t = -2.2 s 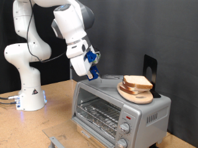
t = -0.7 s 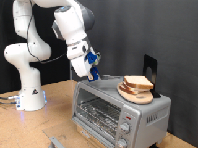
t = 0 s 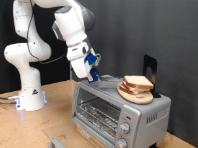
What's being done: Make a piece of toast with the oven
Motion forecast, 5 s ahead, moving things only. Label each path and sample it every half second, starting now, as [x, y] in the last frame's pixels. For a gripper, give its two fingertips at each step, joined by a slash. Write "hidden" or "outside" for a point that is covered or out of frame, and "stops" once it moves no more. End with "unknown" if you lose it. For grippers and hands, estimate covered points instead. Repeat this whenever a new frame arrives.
white bread slice: [138, 82] [139, 82] [139, 82] [139, 82] [139, 82] [140, 82] [139, 81] [131, 76] [123, 72] [114, 73] [103, 76]
slotted spatula with blue grip block: [97, 76] [100, 76] [104, 76] [109, 76] [114, 78] [119, 79] [122, 79] [114, 76] [107, 72] [97, 73] [87, 76]
gripper: [92, 79]/[94, 75] [93, 80]/[95, 77] [98, 79]/[99, 75] [103, 80]/[104, 76] [108, 82]/[110, 78] [115, 82]/[116, 78] [118, 84]/[119, 80] [112, 80]/[113, 77] [103, 76]/[104, 73] [98, 77]/[99, 74] [81, 80]/[82, 76]

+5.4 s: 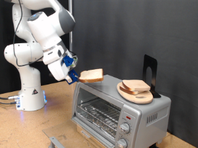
white bread slice: [91, 76] [85, 77] [73, 82] [59, 90] [58, 100] [60, 113] [69, 116] [77, 119] [87, 116] [93, 115] [97, 114]
slotted spatula with blue grip block: [76, 76] [69, 78] [57, 82] [43, 89] [42, 97] [43, 109] [52, 112] [60, 115] [70, 113] [77, 112] [81, 111]
gripper: [71, 81]/[73, 77] [68, 80]/[70, 76] [51, 86]/[55, 82] [35, 94]/[40, 89] [36, 100]/[41, 95] [37, 114]/[43, 109] [52, 121]/[55, 115] [55, 121]/[58, 116] [64, 117]/[65, 112] [72, 116]/[72, 111] [80, 114]/[79, 109]

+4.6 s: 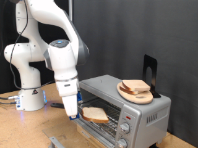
white bread slice: [95, 115] [97, 113] [100, 111] [95, 110] [92, 111] [88, 113] [86, 108] [84, 108] [84, 109] [91, 110] [95, 112]
slotted spatula with blue grip block: [79, 112] [82, 111] [85, 109] [80, 108] [76, 108] [72, 109] [68, 105] [67, 104] [67, 105] [74, 106] [77, 108]
gripper: [73, 116]/[73, 111] [81, 113]/[80, 109] [81, 113]/[79, 108] [74, 112]/[72, 107] [72, 111]/[70, 107] [67, 112]/[65, 109] [63, 107]/[61, 105] [61, 107]/[60, 103] [61, 107]/[60, 104] [70, 108]/[69, 104] [75, 111]/[74, 107]

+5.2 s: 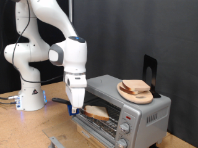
white bread slice: [96, 113] [96, 113] [98, 112] [101, 112] [104, 112] [103, 111] stops
slotted spatula with blue grip block: [79, 109] [71, 108] [71, 107] [75, 106] [78, 107] [75, 107] [68, 107] [62, 106] [59, 103] [58, 99] [60, 92]
gripper: [73, 111]/[72, 108] [66, 110]/[65, 107] [65, 110]/[64, 106] [70, 110]/[69, 106] [74, 110]/[72, 106] [70, 110]/[68, 106] [64, 110]/[62, 106] [58, 110]/[56, 105] [55, 107]/[55, 102] [55, 105]/[55, 100] [56, 93]/[57, 89]

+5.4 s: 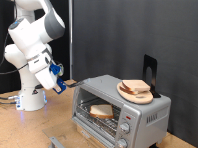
slotted spatula with blue grip block: [63, 85] [81, 73] [95, 67] [105, 66] [106, 72] [102, 76] [102, 79] [103, 78] stops
gripper: [59, 90]/[60, 86] [78, 77]/[77, 73] [94, 70]/[92, 67] [104, 69]/[102, 66] [103, 75]/[101, 72] [99, 79]/[97, 76] [99, 81]/[97, 76] [102, 79]/[100, 76] [103, 82]/[100, 78] [108, 81]/[104, 78] [110, 77]/[107, 75]

